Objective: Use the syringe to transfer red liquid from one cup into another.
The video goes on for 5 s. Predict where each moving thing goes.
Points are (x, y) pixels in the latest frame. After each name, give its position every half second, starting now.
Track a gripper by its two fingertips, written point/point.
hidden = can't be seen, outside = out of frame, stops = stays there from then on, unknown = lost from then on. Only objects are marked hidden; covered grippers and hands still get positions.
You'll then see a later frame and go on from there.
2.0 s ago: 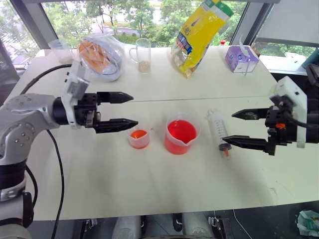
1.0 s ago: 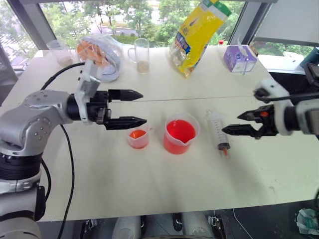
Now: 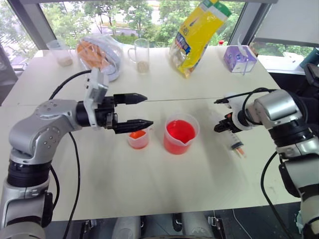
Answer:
clear plastic syringe: (228, 132) (238, 81) (199, 82) (188, 96) (186, 103) (184, 110) (185, 110) (185, 109) (186, 108) (186, 107) (181, 97)
left gripper: (148, 98)/(154, 122) (153, 83)/(157, 107) (167, 63)/(168, 87) (175, 65)/(176, 84) (178, 74)/(180, 87) (180, 82)/(184, 91) (182, 83)/(187, 90) (184, 80)/(188, 87) (185, 78)/(190, 85) (186, 76)/(191, 82) (173, 61)/(179, 70)
right gripper: (225, 124)/(214, 129) (238, 72)/(224, 77) (203, 72)/(185, 82) (193, 87)/(175, 98) (189, 95)/(174, 106) (186, 103)/(172, 113) (187, 103)/(173, 113) (188, 101)/(173, 111) (188, 101)/(174, 111) (188, 102)/(174, 112) (183, 94)/(169, 105)

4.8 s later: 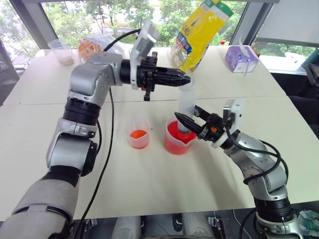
clear plastic syringe: (186, 106) (175, 88) (164, 69) (147, 79) (137, 92) (137, 95) (136, 97) (136, 100) (137, 96) (164, 75) (228, 87)
left gripper: (186, 74)/(191, 80) (159, 47)/(165, 58) (131, 19)/(138, 36) (120, 19)/(126, 39) (125, 41)/(129, 57) (129, 56)/(133, 64) (129, 63)/(132, 69) (127, 68)/(131, 74) (130, 68)/(134, 82) (135, 67)/(139, 90) (140, 79)/(144, 101)
right gripper: (188, 103)/(174, 113) (178, 85)/(162, 96) (167, 68)/(149, 79) (150, 77)/(134, 88) (140, 89)/(126, 100) (140, 90)/(126, 102) (138, 91)/(124, 103) (137, 92)/(123, 103) (139, 87)/(124, 98) (167, 66)/(152, 75) (231, 79)/(216, 84)

